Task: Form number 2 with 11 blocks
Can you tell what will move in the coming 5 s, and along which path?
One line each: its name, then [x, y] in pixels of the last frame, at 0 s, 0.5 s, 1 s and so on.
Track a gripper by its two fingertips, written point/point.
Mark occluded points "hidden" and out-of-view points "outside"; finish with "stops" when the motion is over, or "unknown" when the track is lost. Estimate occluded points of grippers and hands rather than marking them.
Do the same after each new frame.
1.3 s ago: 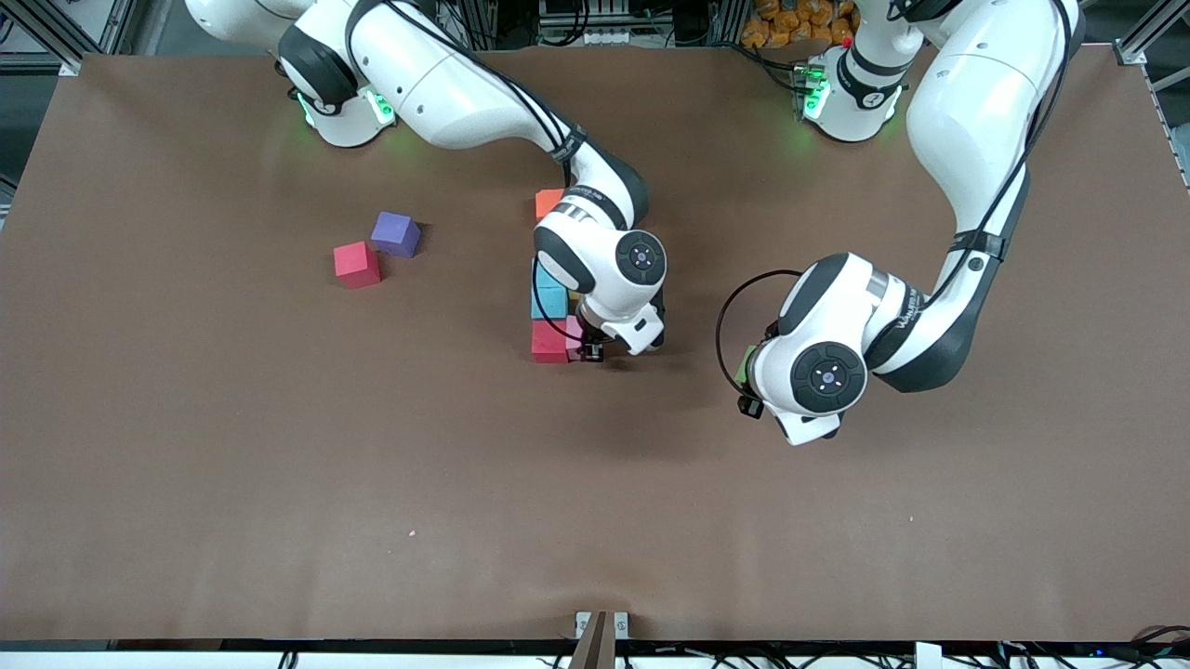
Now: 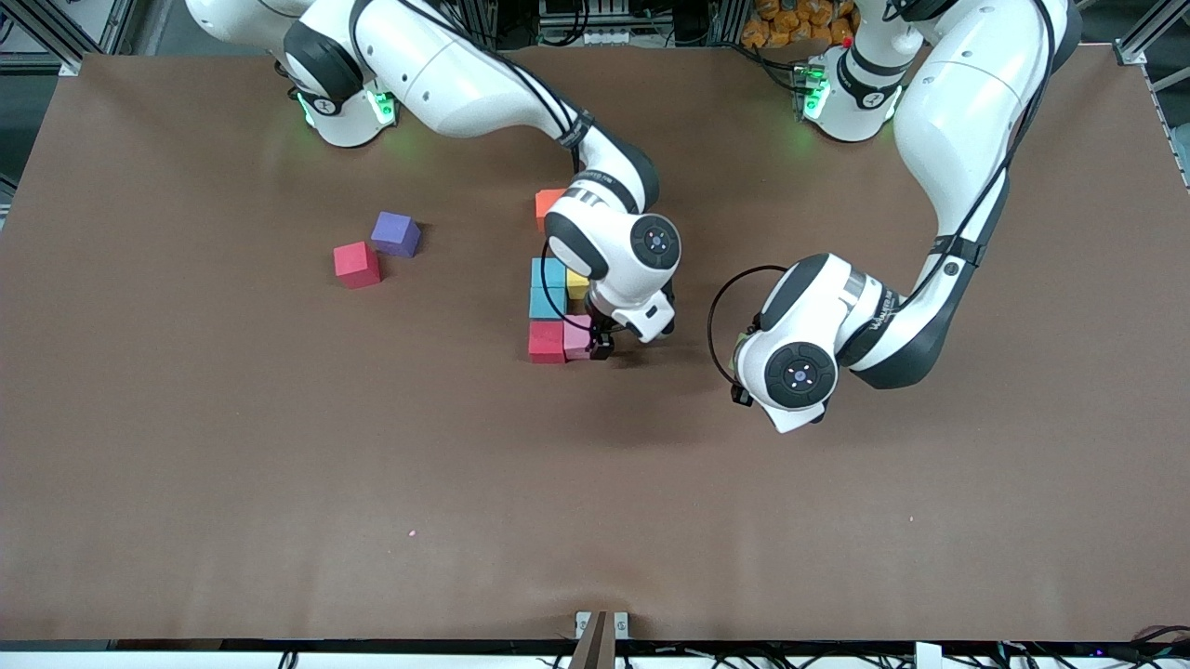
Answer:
robot's left gripper: [741, 371]/[751, 339] [735, 365]/[743, 333] [710, 362]/[716, 330] [682, 358]/[683, 326] [657, 350]/[656, 319] [642, 353]/[639, 323] [627, 348]/[625, 319] [624, 352]/[621, 323] stops
robot's right gripper: [590, 348]/[589, 302] [583, 340]/[583, 291] [517, 367]/[531, 313] [420, 358]/[445, 299] [273, 398]/[314, 347] [221, 412]/[274, 374] [244, 380]/[301, 355] [233, 343]/[293, 324] [143, 320]/[213, 311] [105, 278]/[177, 270] [71, 268]/[143, 256]

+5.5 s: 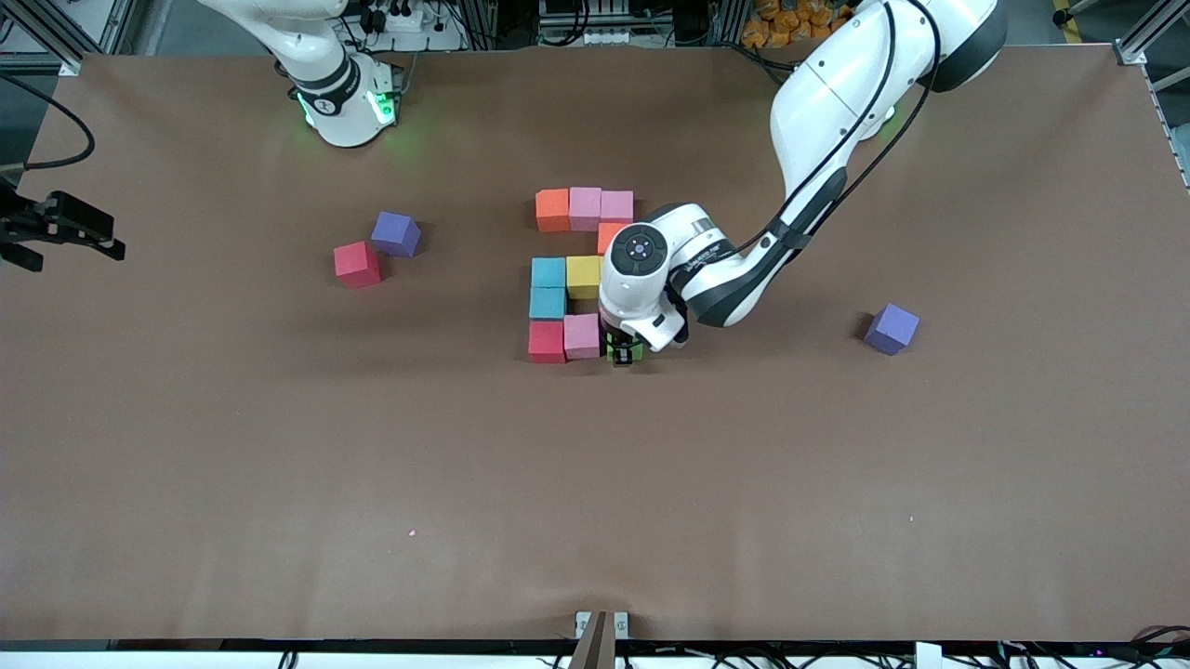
robot's right gripper: [46, 265]/[122, 254] [17, 262]/[97, 256] [18, 263]/[98, 256] [32, 259]/[110, 252] [32, 261]/[109, 254] [27, 263]/[105, 256] [24, 265]/[103, 259] [26, 273]/[104, 267] stops

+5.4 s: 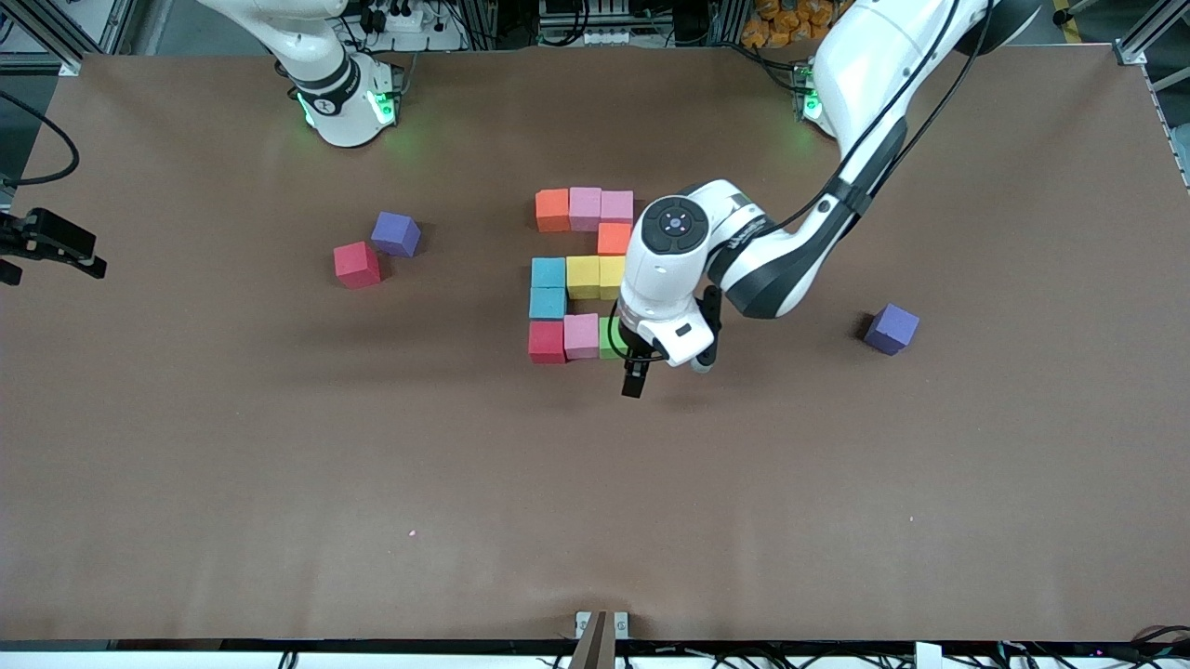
robot's left gripper: [629, 389]/[637, 340] [656, 391]/[676, 342] [683, 389]/[711, 342] [711, 373]/[751, 332] [785, 344]/[845, 317] [829, 295]/[900, 281] [841, 280]/[916, 274] [915, 258]/[994, 258] [935, 227]/[1016, 233] stops

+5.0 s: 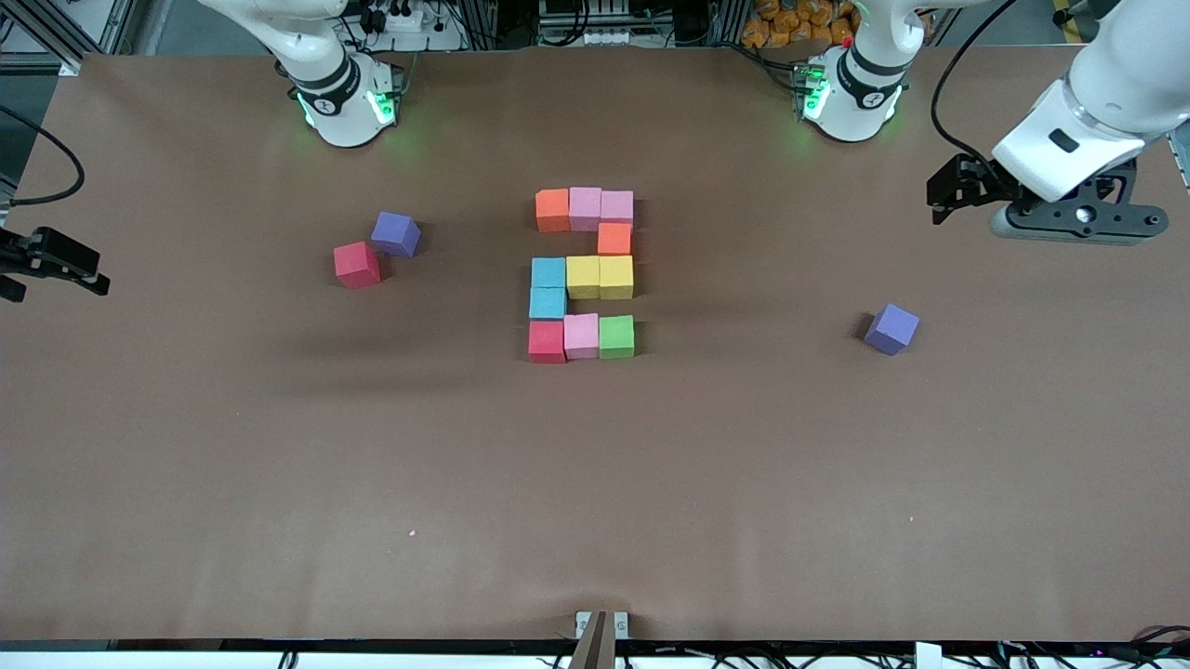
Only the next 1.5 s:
robot's left gripper: [936, 220]/[1016, 225] [962, 224]/[1042, 226] stops

